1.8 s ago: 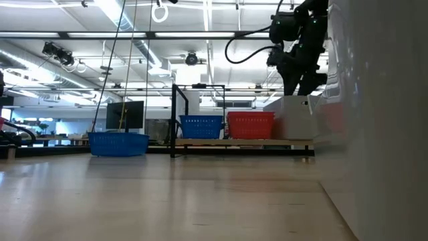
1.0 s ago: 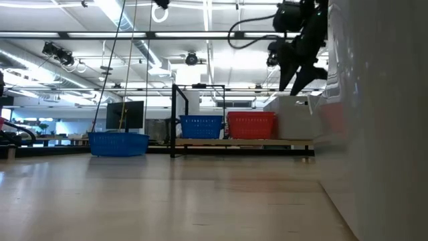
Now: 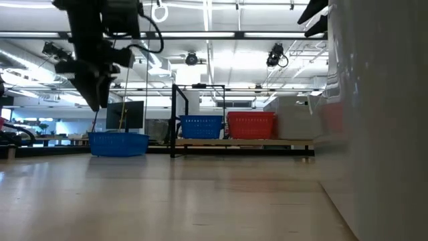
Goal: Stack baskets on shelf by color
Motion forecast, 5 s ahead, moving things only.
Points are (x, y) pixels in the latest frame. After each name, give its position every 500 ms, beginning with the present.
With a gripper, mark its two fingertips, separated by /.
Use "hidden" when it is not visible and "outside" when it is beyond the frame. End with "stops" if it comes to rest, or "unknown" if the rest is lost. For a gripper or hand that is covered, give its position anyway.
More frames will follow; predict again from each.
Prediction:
blue plastic basket: (118, 144) (118, 144) (119, 140) (125, 112) (155, 55) (199, 50) (207, 65) (205, 83) (204, 102) (202, 125) (202, 125)
robot's left gripper: (105, 108)/(97, 111) (107, 130)/(98, 135) (100, 154)/(95, 157) (114, 122)/(114, 122) (159, 49)/(159, 49) (204, 49)/(204, 49) (204, 99)/(204, 99) (195, 112)/(195, 112) (196, 114)/(195, 114) (196, 113)/(195, 114) (202, 75)/(202, 72)
robot's right gripper: (297, 24)/(303, 36) (294, 26)/(300, 39) (293, 22)/(300, 36) (294, 23)/(299, 36) (289, 18)/(294, 32) (287, 14)/(292, 29) (294, 4)/(299, 20) outside/(300, 16) stops

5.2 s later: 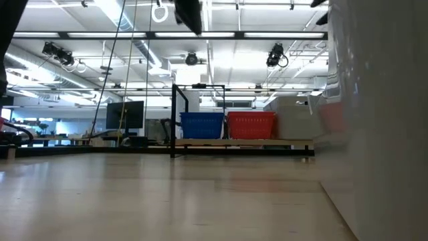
red plastic basket: hidden hidden hidden hidden hidden (68, 102) (182, 64) (221, 70) (239, 86) (245, 99) (248, 113)
robot's left gripper: (199, 37)/(199, 31) outside outside outside outside (50, 116)/(50, 116) (208, 49)/(207, 49) (239, 61)/(239, 61) (254, 85)/(254, 85) (258, 94)/(258, 94) (257, 94)/(258, 94)
robot's right gripper: (311, 7)/(315, 24) outside/(330, 11) outside/(336, 2) outside/(336, 0) outside/(336, 2) outside/(328, 11) (327, 2)/(328, 22) (323, 11)/(330, 28) stops

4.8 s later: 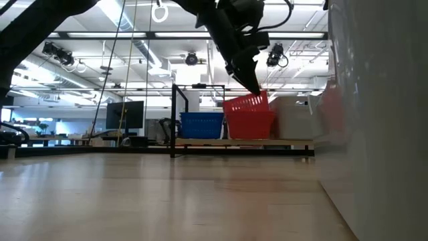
red plastic basket: (247, 108) (249, 120) stops
robot's left gripper: (258, 94)/(259, 94) (249, 78)/(251, 78) (255, 76)/(255, 73) (252, 103)/(253, 102) (252, 102)/(253, 101) (253, 110)/(253, 109) (254, 111)/(255, 111) (251, 112)/(251, 112) (252, 95)/(252, 95) (235, 107)/(235, 107) (242, 113)/(242, 113)
robot's right gripper: (325, 11)/(333, 28) (327, 12)/(334, 29) (331, 17)/(337, 33) (330, 16)/(337, 32) (330, 16)/(337, 32) (328, 17)/(335, 33) (328, 17)/(335, 33) (327, 17)/(335, 33) (326, 18)/(333, 33) (325, 17)/(332, 32) (322, 18)/(329, 33)

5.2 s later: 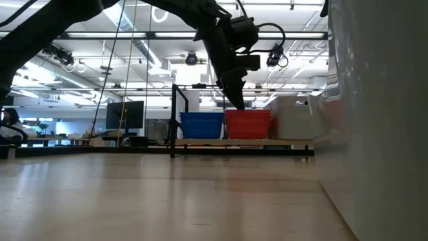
blue plastic basket: hidden hidden hidden hidden hidden hidden hidden hidden hidden (290, 138) (280, 147)
robot's left gripper: (243, 112)/(243, 112) (242, 97)/(242, 97) (244, 31)/(245, 25) outside outside outside outside outside (241, 2)/outside (210, 44)/(221, 39) (197, 84)/(216, 78)
robot's right gripper: (322, 18)/(329, 33) (323, 19)/(330, 34) (394, 32)/(403, 44) outside outside outside outside outside (375, 134)/(375, 134) (307, 119)/(318, 129) (292, 96)/(306, 115)

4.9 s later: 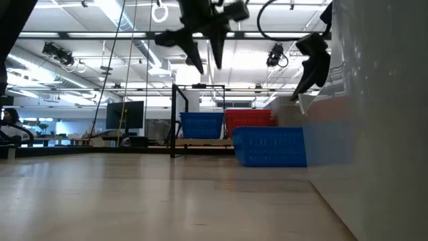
blue plastic basket: (280, 147) (280, 147) (280, 147) (280, 146) (262, 97) (226, 60) (204, 82) (202, 95) (200, 103) (200, 111) (200, 120)
robot's left gripper: (201, 72)/(217, 67) (218, 101)/(243, 90) (226, 136)/(252, 127) (232, 147)/(238, 145) (233, 100)/(234, 100) (216, 61)/(216, 61) (205, 76)/(205, 76) (207, 89)/(207, 89) (207, 98)/(206, 98) (209, 97)/(208, 97) (209, 91)/(208, 93)
robot's right gripper: (290, 101)/(305, 119) (318, 94)/(332, 114) (333, 87)/(346, 107) (334, 86)/(347, 106) (334, 85)/(347, 105) (324, 77)/(336, 98) (314, 69)/(327, 90) (312, 65)/(325, 87) (314, 60)/(327, 83) (317, 58)/(329, 81) (320, 54)/(332, 78)

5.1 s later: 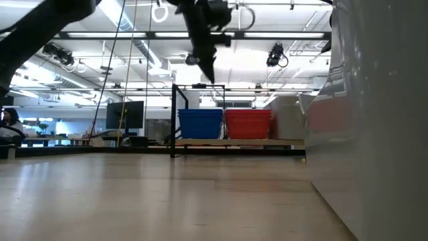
grey plastic bin: (376, 122) (376, 122) (376, 122) (376, 122) (377, 122) (377, 122) (369, 110) (337, 68) (301, 34) (299, 51) (292, 70)
robot's left gripper: (214, 83)/(213, 85) (242, 24)/(240, 13) outside outside outside outside (403, 101)/(421, 90) (330, 35)/(331, 35) (284, 23)/(284, 22) (287, 40)/(287, 40) (285, 74)/(285, 73)
robot's right gripper: (322, 53)/(333, 78) (380, 43)/(392, 74) outside outside outside outside outside outside outside outside outside

